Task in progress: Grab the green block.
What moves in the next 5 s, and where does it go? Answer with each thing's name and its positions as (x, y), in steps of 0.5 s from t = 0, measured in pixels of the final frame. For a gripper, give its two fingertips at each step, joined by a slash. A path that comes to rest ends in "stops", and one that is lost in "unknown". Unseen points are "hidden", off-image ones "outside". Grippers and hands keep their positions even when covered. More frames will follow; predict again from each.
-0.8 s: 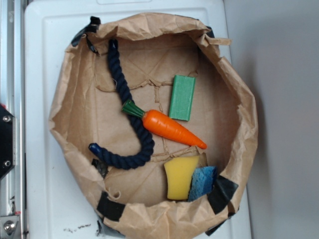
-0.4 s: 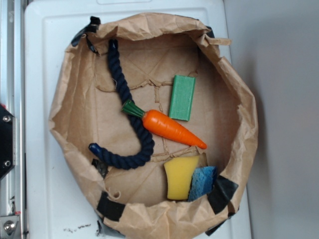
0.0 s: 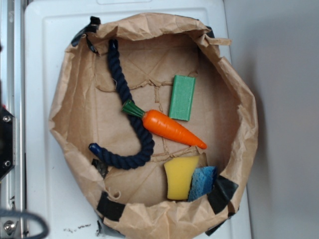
green block: (182, 98) hidden hidden hidden (182, 98) (183, 98) (185, 97) (188, 94) (192, 92) stops
orange toy carrot: (165, 126) (165, 126) hidden (165, 126) (165, 126) (166, 125) (168, 125) (173, 124) (178, 123) (177, 125) (172, 132)
robot's right gripper: outside (74, 115)/(81, 188) (140, 124)/(167, 178) (146, 119)/(179, 168) (136, 117)/(169, 162) (128, 104)/(164, 135) (157, 113)/(193, 140) (152, 109)/(187, 136) (133, 90)/(172, 119) (140, 89)/(179, 114) (157, 104)/(193, 128)

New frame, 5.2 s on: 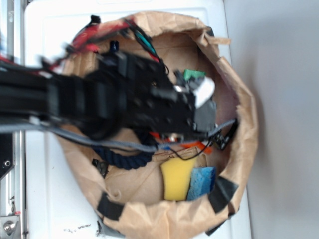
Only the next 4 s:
green block: (192, 92) (193, 92) hidden (195, 91) (195, 91) hidden (196, 92) (199, 92) (189, 95)
orange toy carrot: (170, 134) (168, 135) (169, 129) (171, 125) stops
robot's right gripper: (165, 109)/(201, 133) (175, 116)/(208, 141) (163, 114)/(196, 142) (152, 101)/(189, 130) (161, 88)/(200, 112) (175, 89)/(214, 109) (179, 105)/(214, 128) (183, 113)/(209, 132) (172, 114)/(197, 134)

